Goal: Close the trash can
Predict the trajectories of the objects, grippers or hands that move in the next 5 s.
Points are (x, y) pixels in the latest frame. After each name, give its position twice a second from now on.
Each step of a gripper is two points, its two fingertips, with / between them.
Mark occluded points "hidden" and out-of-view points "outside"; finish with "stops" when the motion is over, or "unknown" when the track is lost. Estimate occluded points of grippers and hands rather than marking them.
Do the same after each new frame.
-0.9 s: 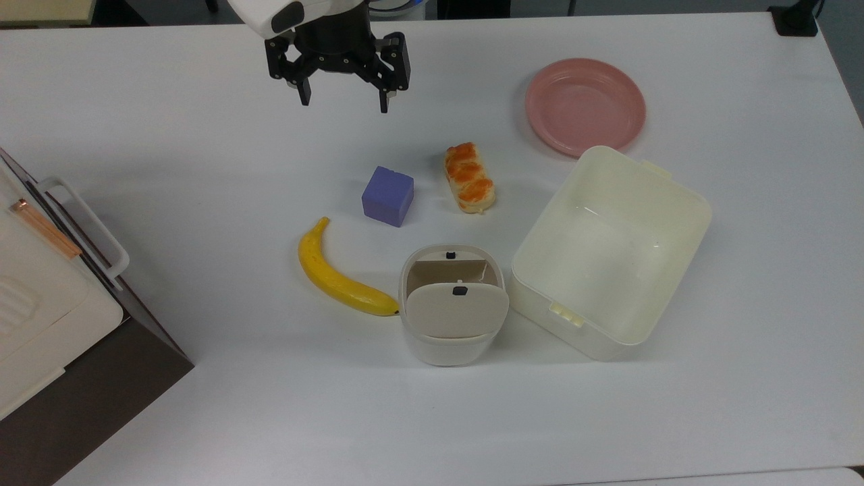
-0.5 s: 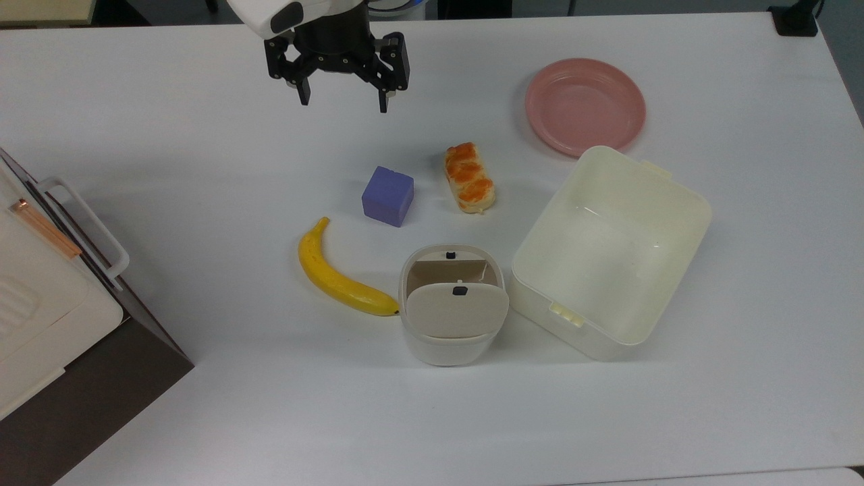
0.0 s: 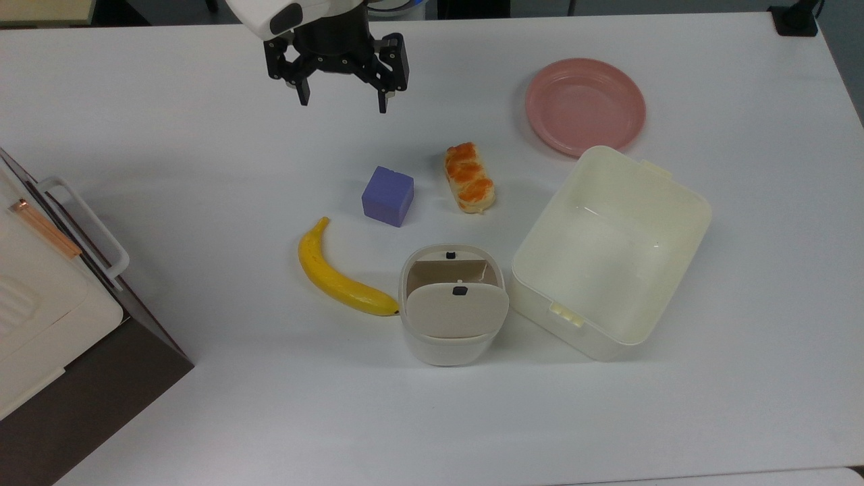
gripper: (309, 102)/(380, 109) (302, 102)/(371, 109) (346, 129)/(363, 129) (361, 196)/(362, 196) (410, 260)/(411, 260) (433, 305)/(434, 305) (461, 315)/(462, 315) (465, 302)/(466, 302) (459, 289)/(460, 289) (459, 286)/(460, 286) (440, 278)/(445, 278)

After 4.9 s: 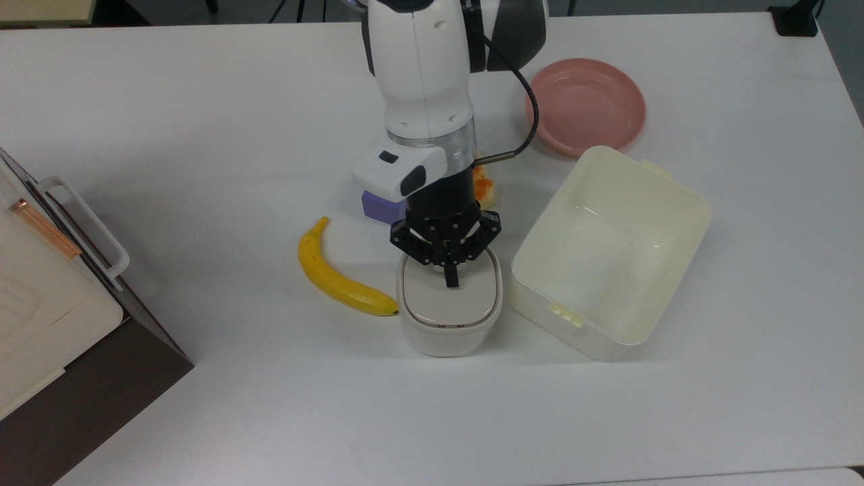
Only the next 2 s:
gripper: (454, 284)/(455, 284) (381, 199)/(429, 198) (326, 99)/(398, 101) (324, 81)/(396, 84) (328, 83)/(399, 89)

